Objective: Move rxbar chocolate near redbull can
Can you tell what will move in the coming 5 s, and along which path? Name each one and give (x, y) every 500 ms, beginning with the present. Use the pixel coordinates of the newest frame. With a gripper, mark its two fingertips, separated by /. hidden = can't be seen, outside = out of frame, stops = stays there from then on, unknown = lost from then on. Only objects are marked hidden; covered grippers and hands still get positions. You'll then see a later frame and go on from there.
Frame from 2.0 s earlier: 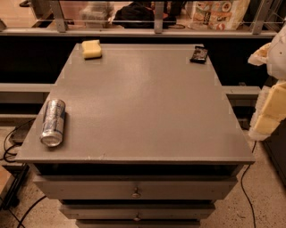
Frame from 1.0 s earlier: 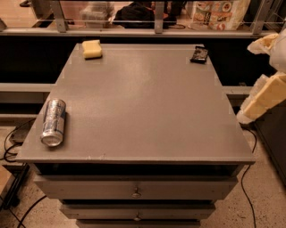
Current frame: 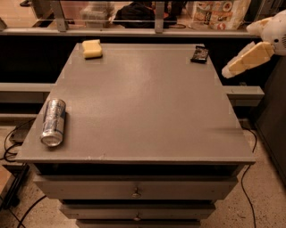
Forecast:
robot gripper: (225, 73)/(248, 29) (224, 72)/(249, 28) (220, 71)/(246, 29) (207, 64)/(229, 37) (194, 57)/(212, 46) (186, 56)/(203, 47) (180, 57)/(197, 48) (180, 57)/(196, 49) (179, 58)/(196, 50) (178, 59)/(195, 52) (177, 61)/(194, 53)

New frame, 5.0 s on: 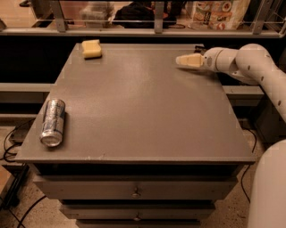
black rxbar chocolate bar: (199, 55) (198, 55) (192, 54) (188, 54) (185, 50) (180, 46) (173, 45) (165, 49) (143, 60) (127, 69) (119, 74)
robot gripper: (177, 61)/(194, 53) (178, 60)/(193, 53) (180, 58)/(191, 53) (185, 56)/(189, 52) (181, 52)/(187, 48) (176, 47)/(184, 42) (170, 45)/(178, 39) (163, 49)/(171, 43) (142, 62)/(147, 53) (127, 72)/(132, 61) (120, 77)/(124, 65)

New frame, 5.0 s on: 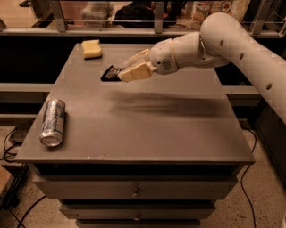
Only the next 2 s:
black rxbar chocolate bar: (119, 74) (104, 83) (89, 94) (88, 103) (88, 110)
robot gripper: (120, 77)/(124, 65) (104, 86)/(107, 73) (89, 97)/(90, 83) (88, 105)/(89, 89) (87, 110)/(89, 89)

